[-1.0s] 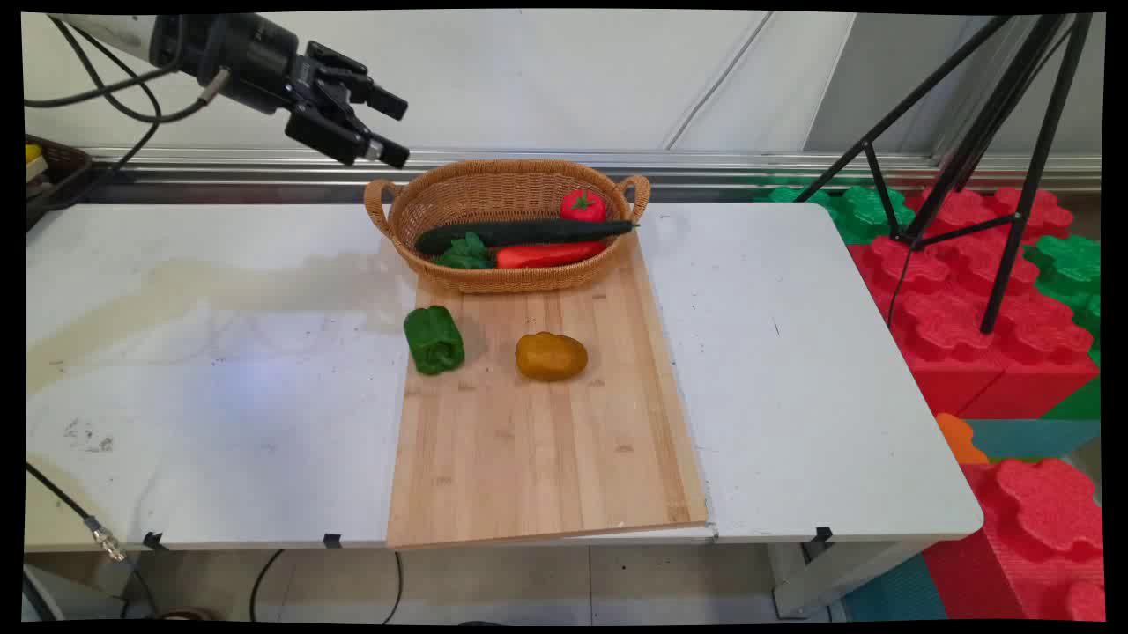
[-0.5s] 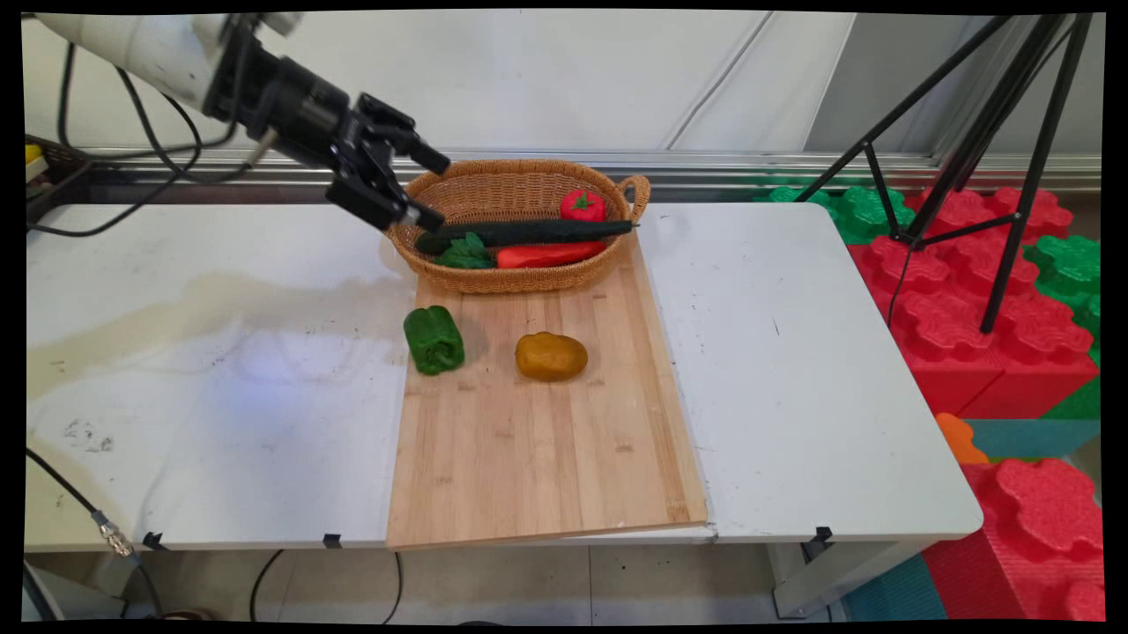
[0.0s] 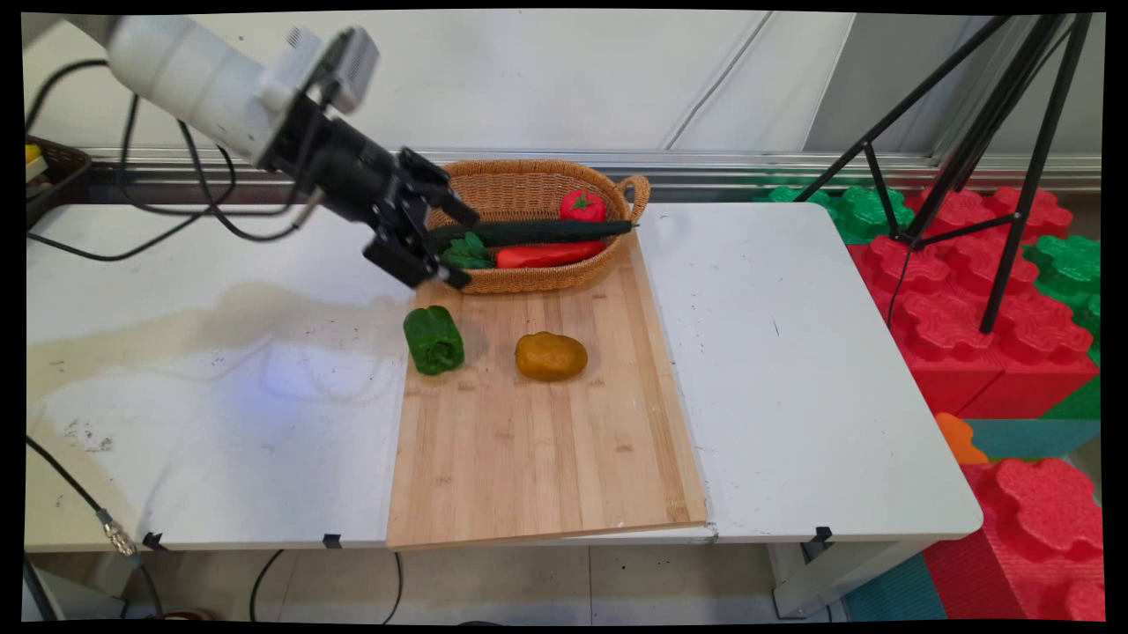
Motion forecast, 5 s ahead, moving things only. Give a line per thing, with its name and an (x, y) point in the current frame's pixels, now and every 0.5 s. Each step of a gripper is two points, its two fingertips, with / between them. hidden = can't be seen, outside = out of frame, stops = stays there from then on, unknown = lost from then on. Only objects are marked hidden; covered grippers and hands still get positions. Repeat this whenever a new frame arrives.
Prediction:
brown potato: (552, 356) (552, 356) (552, 356) (552, 356) (553, 356) (559, 352) (557, 322) (529, 254) (483, 178) (460, 175) (451, 179)
black two-finger gripper: (476, 220)/(467, 282) (500, 271)/(489, 335) (518, 301)/(508, 363) (541, 311)/(528, 370) (558, 322)/(545, 376) (566, 331)/(559, 372) (559, 301)/(558, 343) (524, 233)/(530, 275) (481, 158)/(488, 197) (458, 155)/(467, 192) (450, 161)/(459, 195)

